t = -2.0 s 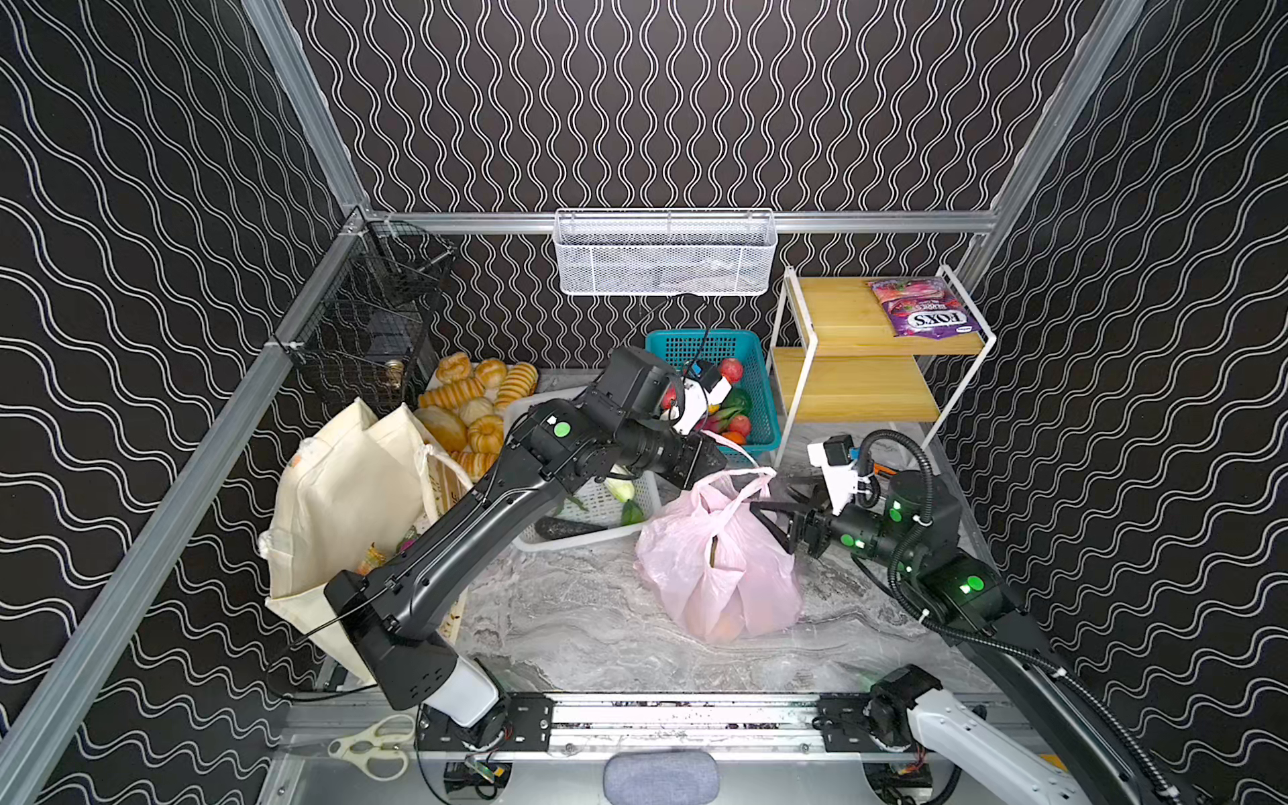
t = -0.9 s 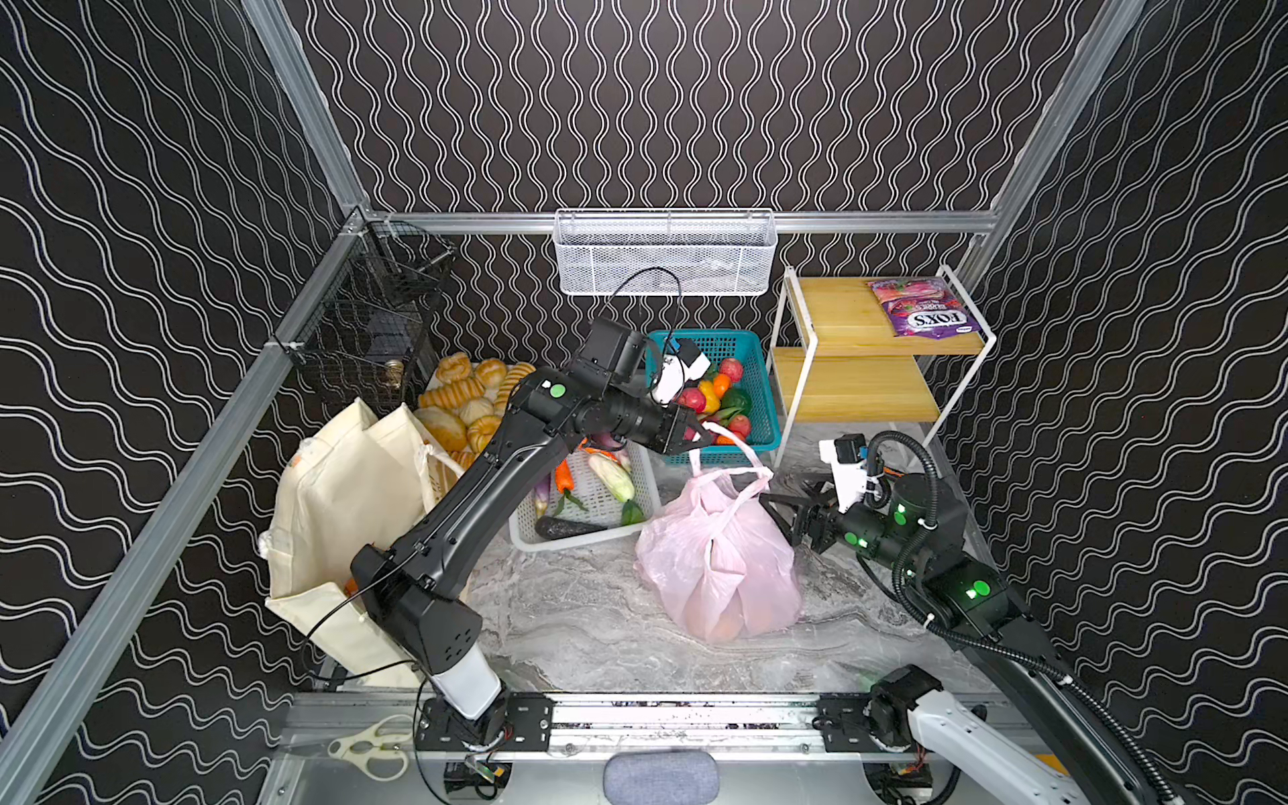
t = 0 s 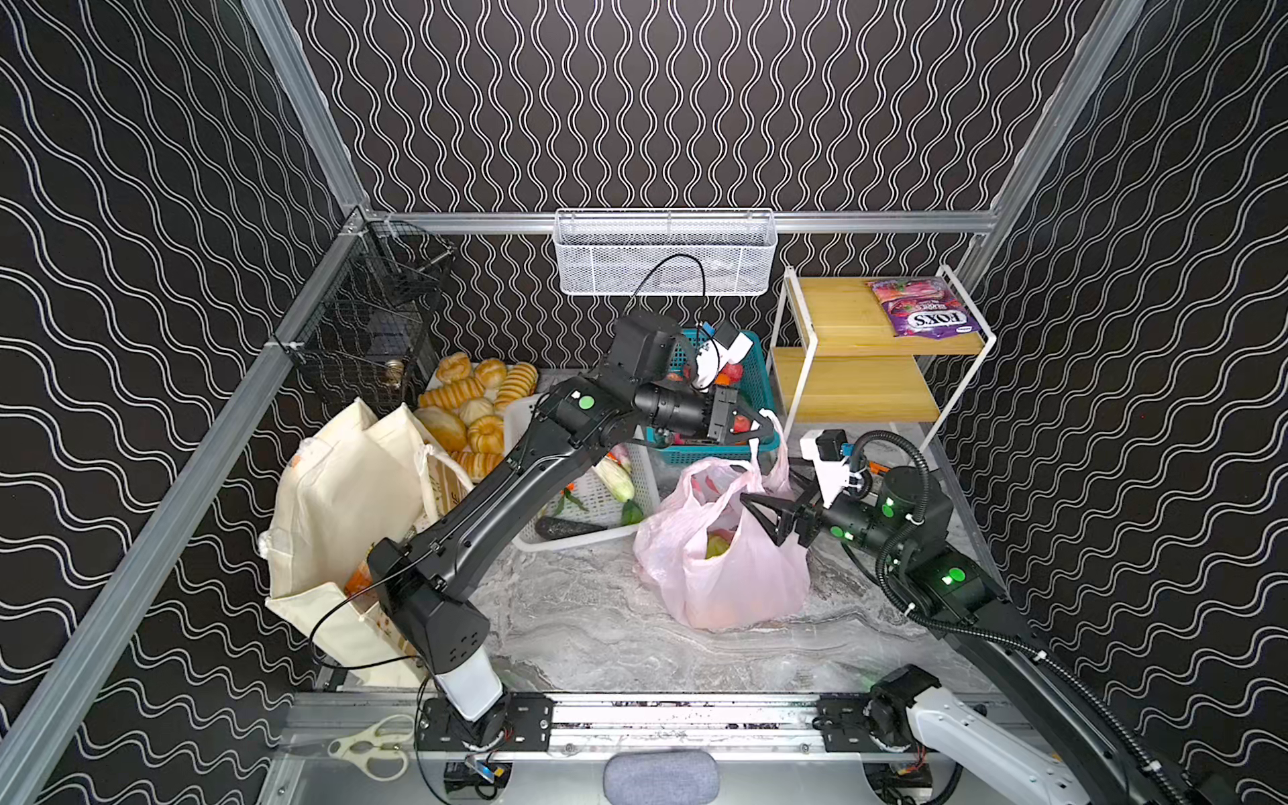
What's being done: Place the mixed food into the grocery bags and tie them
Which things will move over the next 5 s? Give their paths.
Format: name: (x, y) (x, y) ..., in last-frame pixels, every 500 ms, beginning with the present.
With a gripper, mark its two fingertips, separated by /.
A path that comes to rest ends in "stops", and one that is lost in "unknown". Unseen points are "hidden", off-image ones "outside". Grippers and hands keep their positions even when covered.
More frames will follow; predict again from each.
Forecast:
robot's left gripper: (770, 428)/(770, 428) (769, 428)/(769, 428) (710, 402)/(745, 413) (657, 456)/(700, 494) (689, 459)/(731, 506) (696, 457)/(724, 484) (708, 472)/(709, 472) (703, 471)/(703, 471) (705, 484)/(714, 496) (680, 473)/(703, 502) (655, 466)/(686, 504)
robot's right gripper: (743, 495)/(775, 462) (750, 477)/(757, 471) (759, 475)/(759, 474) (754, 472)/(754, 472) (755, 473)/(755, 473) (756, 475)/(756, 474) (757, 478)/(757, 478) (752, 482)/(754, 481) (740, 489)/(740, 488) stops

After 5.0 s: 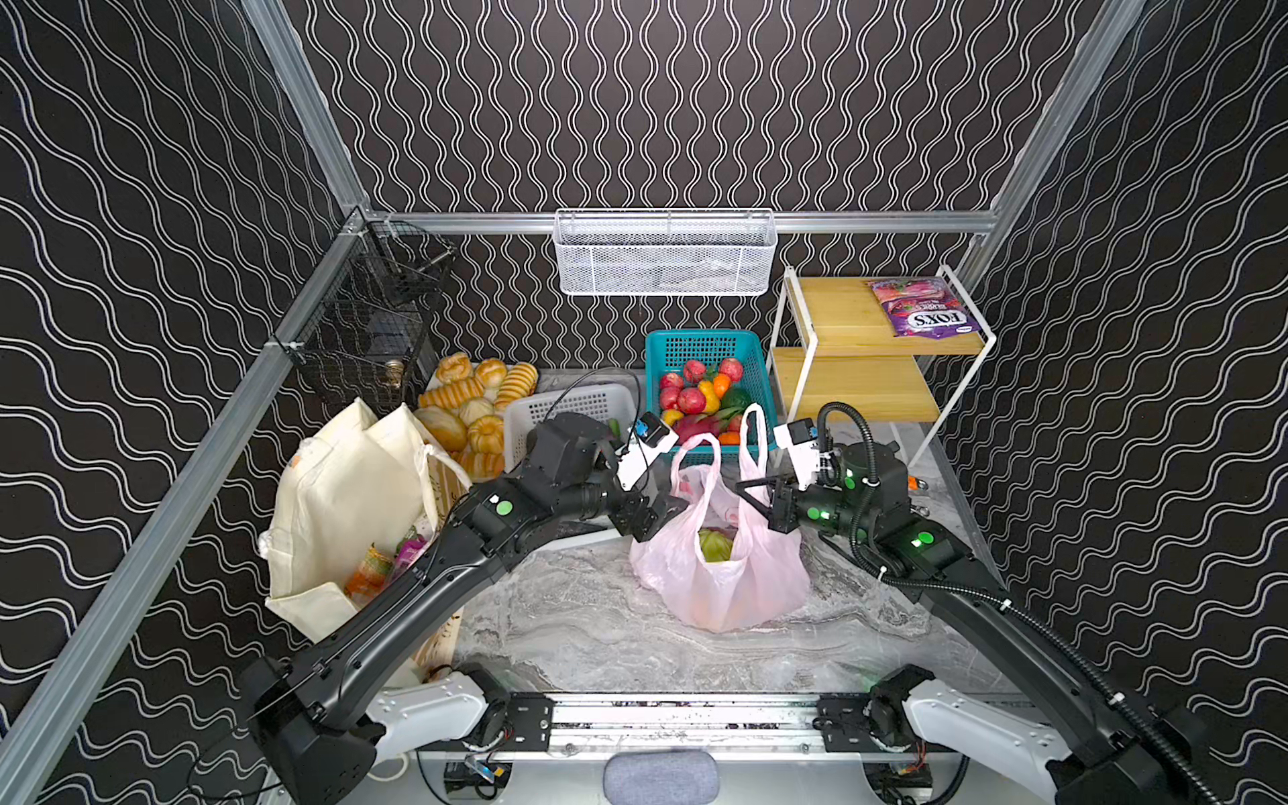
robot's left gripper: (655, 466)/(686, 504) (670, 478)/(703, 525) (688, 471)/(719, 509) (696, 477)/(713, 501) (718, 490)/(722, 497) (731, 517)/(731, 518) (728, 521)/(728, 521) (724, 526)/(724, 526) (723, 526)/(724, 528) (726, 518)/(728, 527) (711, 497)/(720, 524)
robot's right gripper: (737, 486)/(737, 486) (736, 486)/(737, 486) (736, 488)/(736, 487) (736, 487)/(737, 486) (740, 493)/(741, 492) (734, 507)/(740, 500) (728, 528)/(741, 507) (724, 514)/(735, 498) (721, 506)/(729, 494) (723, 500)/(725, 497) (725, 496)/(725, 496)

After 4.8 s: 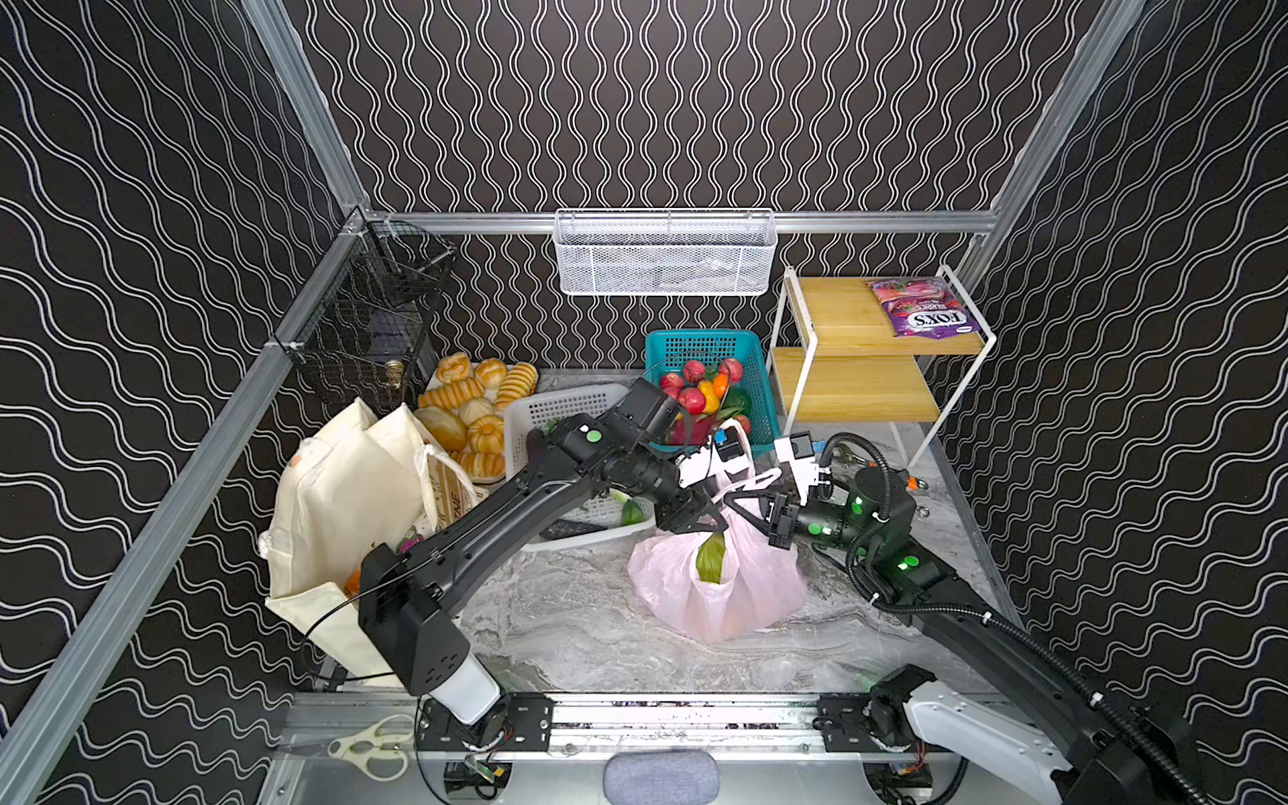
robot's left gripper: (720, 507)/(725, 527) (701, 503)/(710, 522) (723, 509)/(724, 509) (723, 524)/(723, 524) (720, 522)/(722, 529) (696, 447)/(715, 471) (713, 444)/(714, 445) (691, 487)/(692, 487) (738, 539)/(739, 539) (736, 557)/(736, 558) (736, 557)/(736, 557)

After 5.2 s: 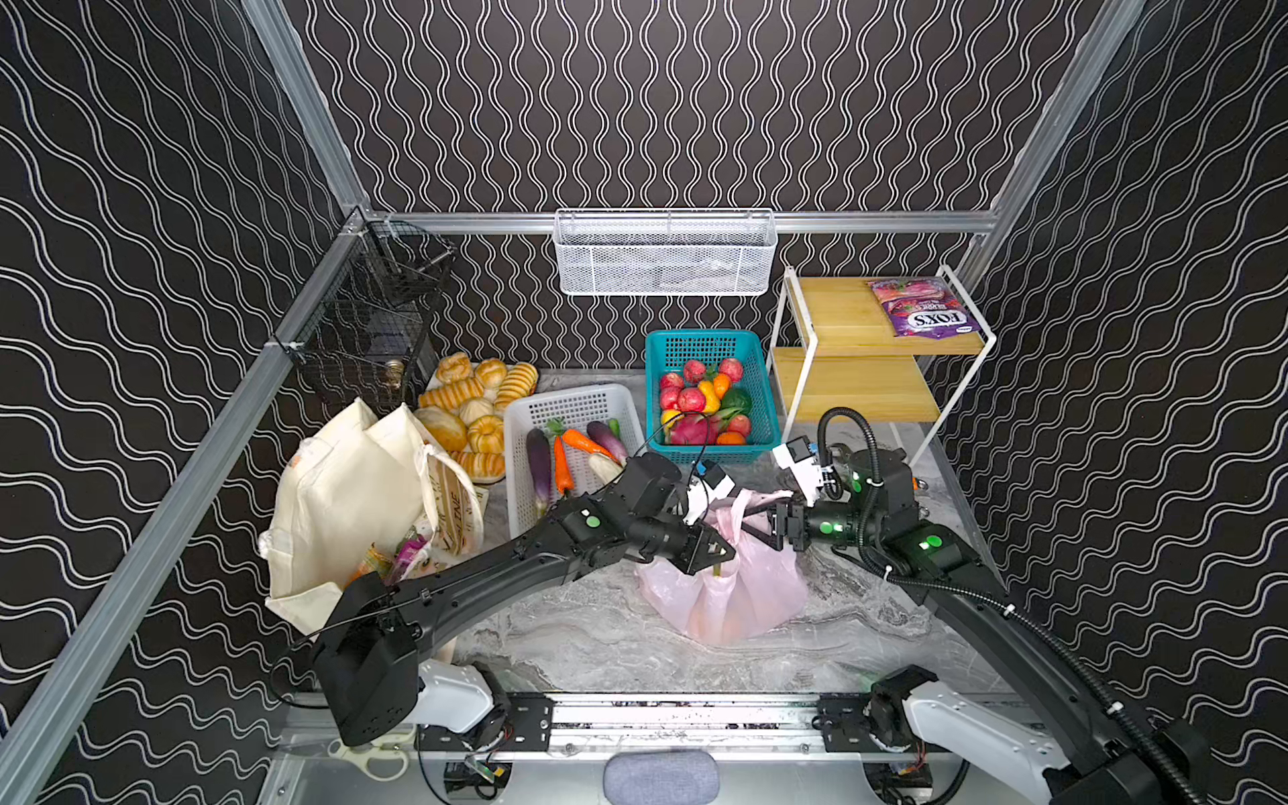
robot's left gripper: (734, 554)/(734, 554) (735, 552)/(735, 552) (734, 552)/(735, 552) (738, 553)/(738, 553) (721, 514)/(742, 541) (720, 509)/(741, 547) (722, 515)/(736, 545) (729, 519)/(739, 539) (731, 519)/(731, 520) stops

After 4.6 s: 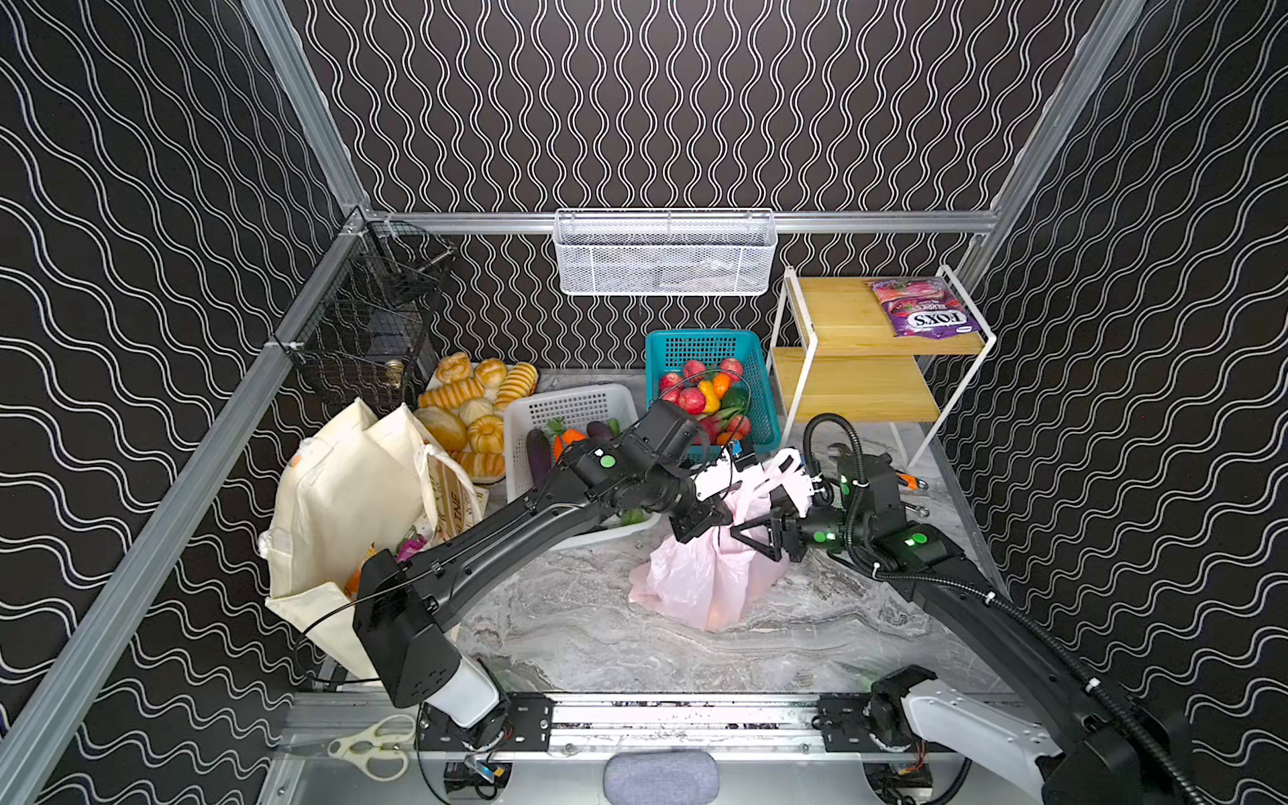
robot's left gripper: (731, 519)/(732, 520) (730, 506)/(730, 507) (728, 502)/(729, 504) (727, 495)/(727, 495) (725, 485)/(725, 486) (727, 484)/(727, 484) (737, 493)/(737, 493) (735, 483)/(735, 483) (735, 479)/(735, 479) (738, 495)/(738, 496) (737, 501)/(737, 501)
robot's right gripper: (733, 530)/(745, 515) (749, 512)/(750, 512) (759, 512)/(759, 512) (763, 513)/(763, 513) (755, 523)/(755, 523) (737, 539)/(737, 539) (744, 551)/(763, 523) (788, 479)/(804, 469) (724, 541)/(727, 536) (731, 550)/(744, 533) (757, 506)/(776, 488)

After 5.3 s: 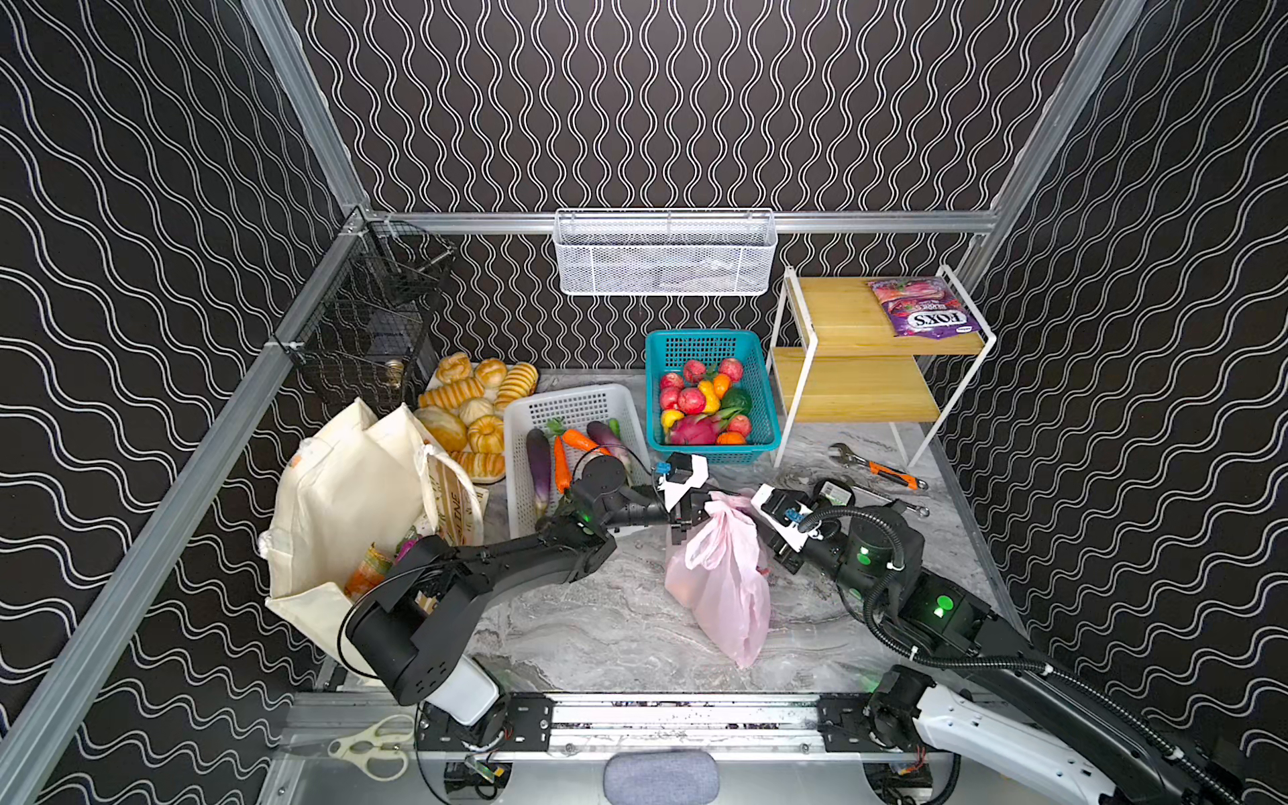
pink plastic bag: (722, 574) (721, 574) (722, 574) (721, 575) (724, 566) (724, 566) (727, 566) (745, 545) (732, 549) stops
robot's left gripper: (739, 499)/(739, 499) (741, 499)/(741, 499) (741, 498)/(741, 499) (736, 483)/(740, 506) (695, 473)/(714, 503) (714, 531)/(734, 550) (716, 533)/(717, 533) (628, 543)/(629, 543) (613, 504)/(642, 509) (712, 524)/(747, 548) (730, 522)/(753, 540)
robot's right gripper: (744, 508)/(759, 487) (740, 504)/(746, 494) (744, 503)/(750, 493) (756, 493)/(756, 492) (762, 477)/(762, 477) (762, 474)/(762, 474) (784, 472)/(784, 472) (850, 501)/(850, 501) (840, 479)/(876, 491) (838, 474)/(879, 487) (810, 494)/(847, 506)

